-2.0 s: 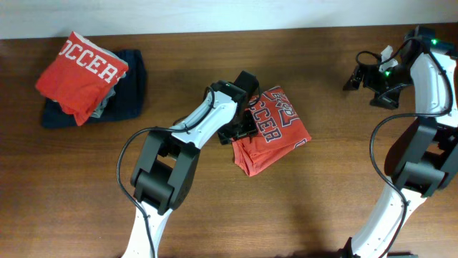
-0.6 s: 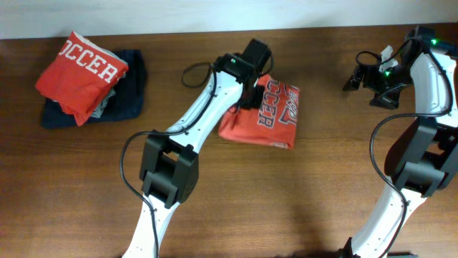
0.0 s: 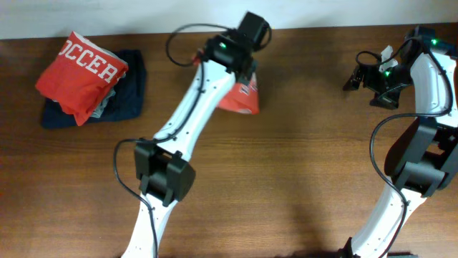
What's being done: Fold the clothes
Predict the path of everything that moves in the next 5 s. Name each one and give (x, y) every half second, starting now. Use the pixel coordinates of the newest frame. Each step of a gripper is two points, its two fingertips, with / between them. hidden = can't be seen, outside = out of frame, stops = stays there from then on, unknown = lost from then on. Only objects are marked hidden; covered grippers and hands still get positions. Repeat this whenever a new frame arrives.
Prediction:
red Boyd Soccer T-shirt: (230, 84) (162, 47) (119, 52) (85, 55) (87, 52) (85, 50) (77, 46) (80, 66) (81, 70) (82, 75) (82, 79)
robot's left gripper: (227, 64)/(229, 65) (153, 29)/(156, 29) (88, 28)/(90, 27) (64, 39)/(66, 37) (65, 30)/(67, 28) (60, 25)/(62, 24) (52, 27)/(55, 26) (58, 46)/(60, 45) (65, 65)/(68, 64) (46, 83)/(74, 62) (50, 95)/(80, 74)

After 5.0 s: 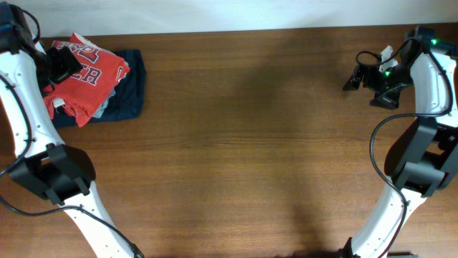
red Boyd Soccer T-shirt: (82, 79) (81, 79) (80, 80) (79, 80) (79, 81) (79, 82) (78, 84) (77, 85) stops
robot's left gripper: (50, 95)/(80, 74) (70, 74)/(70, 74) (46, 98)/(62, 78) (67, 74)/(68, 72) (79, 90)/(81, 89) (72, 91)/(74, 89) (63, 102)/(65, 100) (56, 106)/(59, 104) (64, 101)/(67, 99) (74, 48)/(77, 46) (103, 66)/(103, 66)

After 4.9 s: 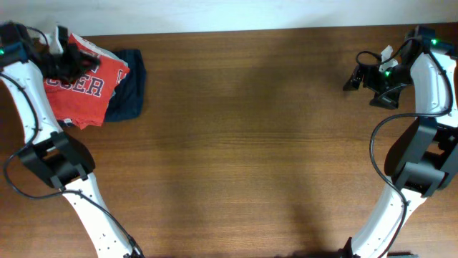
robot's left gripper: (102, 64)/(102, 64) (103, 66)/(103, 66) (86, 36)/(86, 34) (122, 23)/(131, 17) (136, 30)/(170, 20) stops
robot's right gripper: (343, 88)/(369, 102) (343, 88)/(369, 102) (343, 88)/(369, 102) (343, 88)/(369, 102) (343, 88)/(369, 102) (343, 88)/(369, 102) (343, 88)/(369, 102) (350, 58)/(384, 66) (356, 101)/(412, 85) (362, 195)/(417, 178) (332, 161)/(377, 148)

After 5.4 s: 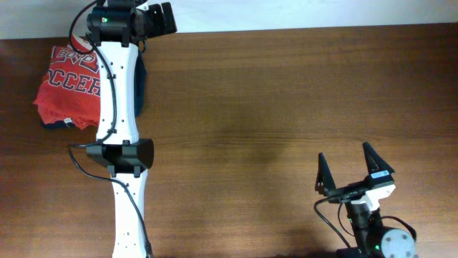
robot's left gripper: (136, 30)/(170, 21) (136, 30)/(170, 21) (136, 30)/(170, 21) (136, 30)/(170, 21) (136, 30)/(170, 21) (119, 42)/(158, 32) (74, 100)/(126, 88) (113, 121)/(152, 111) (129, 150)/(163, 143) (130, 167)/(163, 161) (121, 170)/(155, 161)
robot's right gripper: (322, 153)/(363, 143) (320, 152)/(358, 148) (318, 157)/(355, 154) stops

